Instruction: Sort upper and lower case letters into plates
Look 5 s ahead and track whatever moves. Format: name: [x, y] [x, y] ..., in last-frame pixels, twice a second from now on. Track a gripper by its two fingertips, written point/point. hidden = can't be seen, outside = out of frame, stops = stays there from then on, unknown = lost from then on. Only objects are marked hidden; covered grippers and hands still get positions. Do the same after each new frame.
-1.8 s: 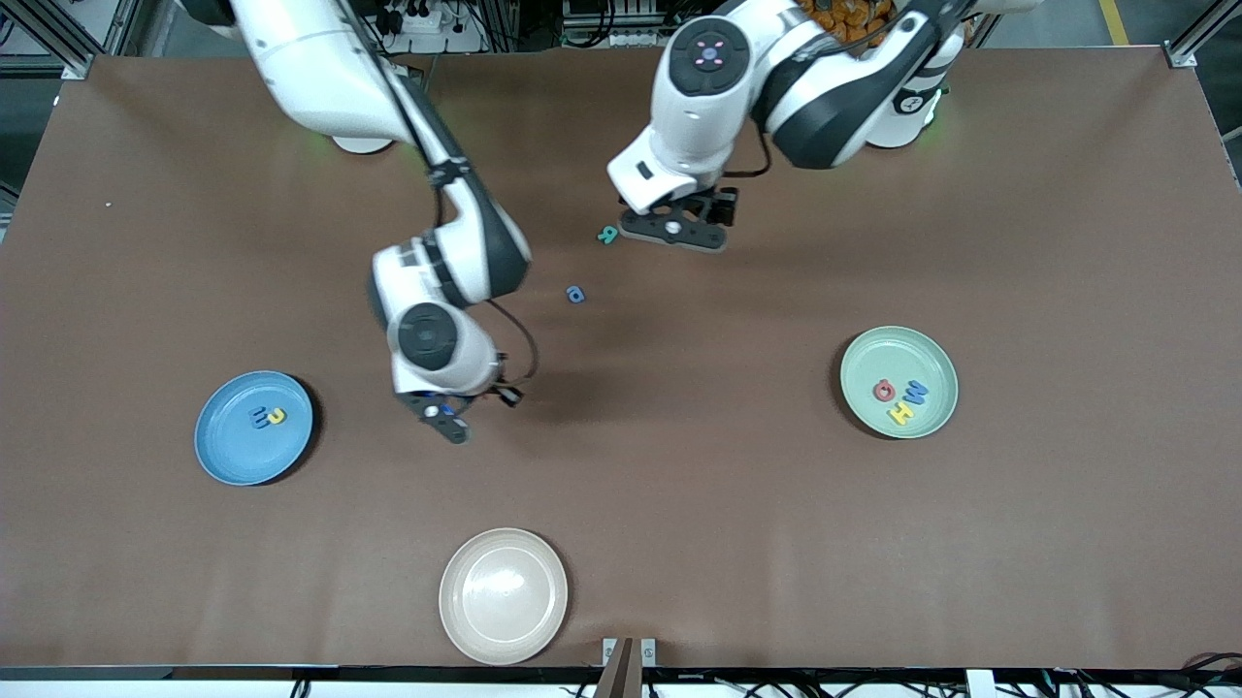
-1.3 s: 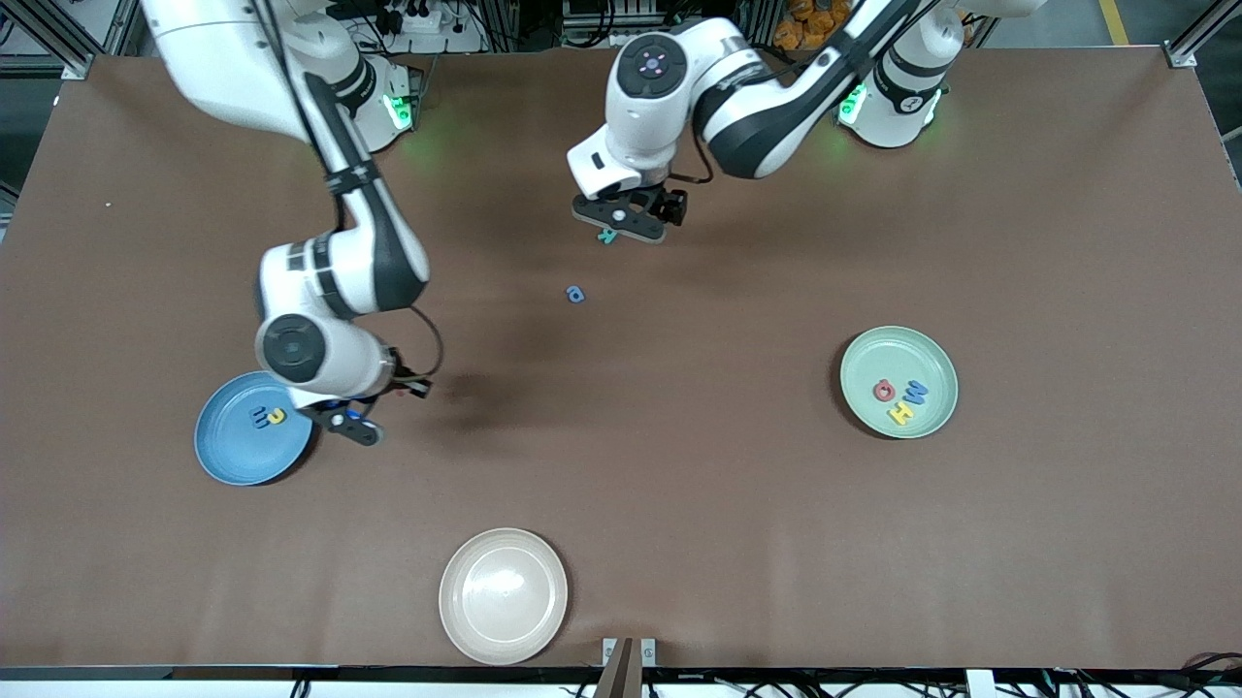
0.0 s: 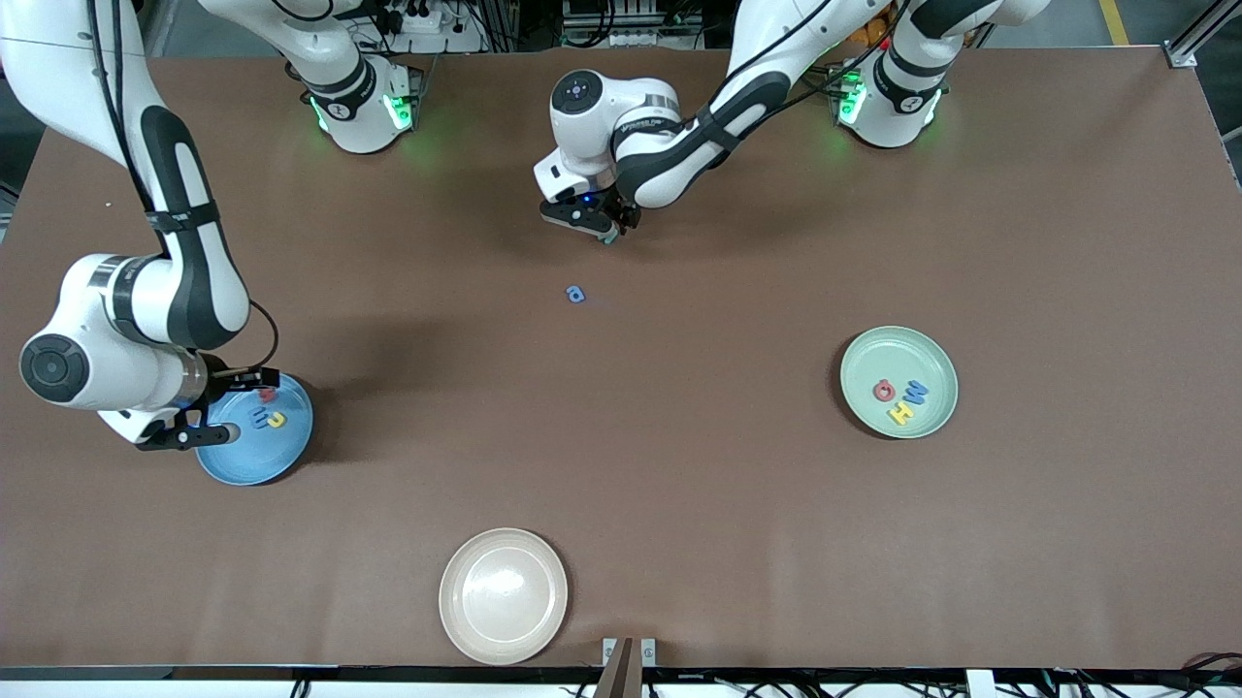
teal letter R: [607, 235] hidden [607, 235] hidden hidden hidden [640, 302] hidden hidden hidden hidden
robot's left gripper: [584, 218]/[621, 229] [584, 226]/[618, 236] [588, 222]/[619, 231] [591, 228]/[619, 236] [595, 231]/[608, 235] [602, 256]/[616, 258] [663, 329]/[679, 328] [767, 386]/[783, 381] [848, 408]/[864, 402] [881, 409]/[896, 403] [876, 404]/[903, 394]
robot's right gripper: [231, 386]/[273, 382] [244, 386]/[297, 380] [282, 382]/[336, 380] [310, 381]/[363, 376] [327, 379]/[380, 372] [356, 374]/[408, 365] [436, 355]/[485, 335] [488, 341]/[534, 316] [531, 329]/[572, 300] [547, 310]/[583, 280] [553, 307]/[588, 277]

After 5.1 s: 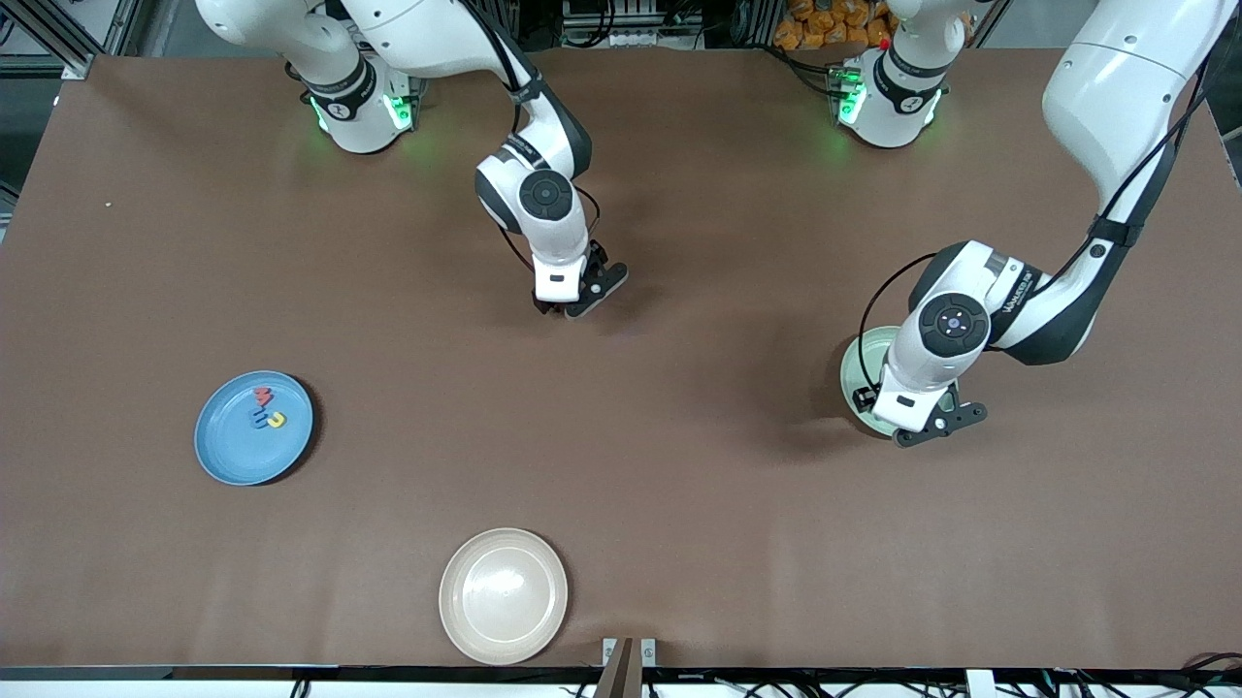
robot's left gripper: [871, 407]/[910, 392] [874, 419]/[928, 401] [880, 438]/[940, 423] [870, 440]/[935, 431] [898, 428]/[970, 424] [962, 401]/[1037, 397] [1000, 358]/[1075, 355] [1019, 331]/[1095, 326] [1045, 304]/[1124, 300] [1064, 282]/[1145, 278] [1070, 259]/[1155, 260]
robot's right gripper: [556, 307]/[591, 277] [566, 303]/[587, 286] [563, 311]/[574, 303] [433, 383]/[448, 379] [281, 414]/[297, 413] [235, 413]/[273, 412] [197, 368]/[259, 365] [130, 315]/[206, 310] [86, 283]/[169, 276] [74, 268]/[159, 262] [76, 265]/[160, 259]

